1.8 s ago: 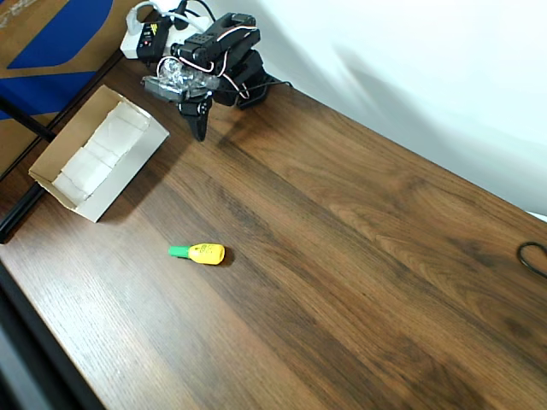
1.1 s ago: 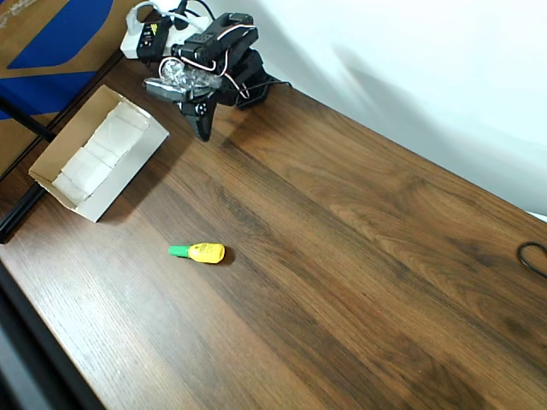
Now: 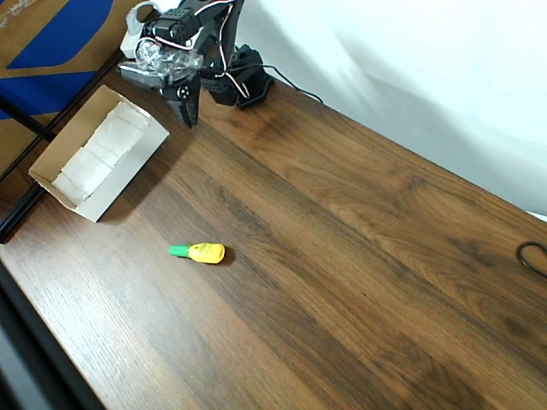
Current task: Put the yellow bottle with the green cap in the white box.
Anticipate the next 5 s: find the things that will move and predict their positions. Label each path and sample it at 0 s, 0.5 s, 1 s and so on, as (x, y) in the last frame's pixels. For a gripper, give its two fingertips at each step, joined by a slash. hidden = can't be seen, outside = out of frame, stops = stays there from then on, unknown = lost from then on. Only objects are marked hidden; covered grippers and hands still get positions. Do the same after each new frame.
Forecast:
gripper: (157, 141)/(160, 142) (143, 165)/(147, 166) (143, 186)/(151, 187) (139, 208)/(151, 210) (151, 221)/(170, 224) (154, 242)/(182, 246) (148, 261)/(186, 266) (162, 260)/(200, 263) (175, 236)/(205, 238) (162, 236)/(188, 240) (154, 253)/(180, 259)

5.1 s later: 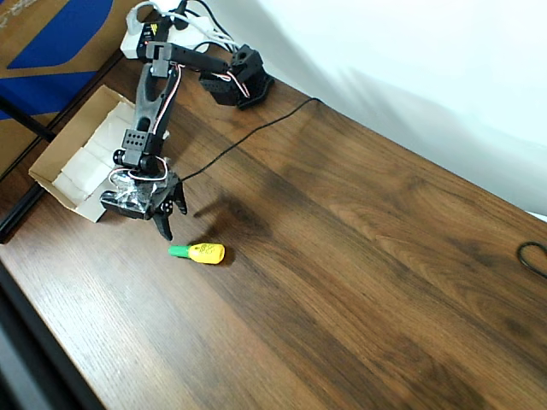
yellow bottle with green cap: (199, 253) (199, 253) (199, 253) (199, 253) (199, 253) (199, 253) (199, 250) (199, 246) (199, 243) (201, 239) (181, 235)
gripper: (152, 253)/(177, 260) (167, 258)/(193, 263) (171, 262)/(200, 268) (181, 266)/(211, 270) (171, 273)/(205, 279) (164, 272)/(201, 276) (170, 277)/(205, 279) (161, 276)/(195, 280) (162, 277)/(176, 278) (160, 276)/(168, 277) (138, 271)/(146, 272)

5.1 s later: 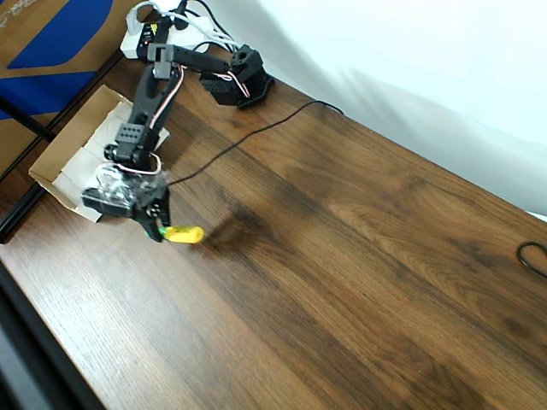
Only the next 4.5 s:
yellow bottle with green cap: (176, 234) (144, 211) (115, 190) (90, 167) (90, 145) (99, 151) (104, 156) stops
gripper: (128, 266)/(135, 267) (86, 230)/(93, 233) (55, 194)/(59, 198) (36, 159)/(37, 164) (42, 126)/(41, 131) (45, 121)/(44, 128) (44, 119)/(44, 119) (60, 127)/(60, 127) (92, 115)/(92, 115) (119, 131)/(119, 131)

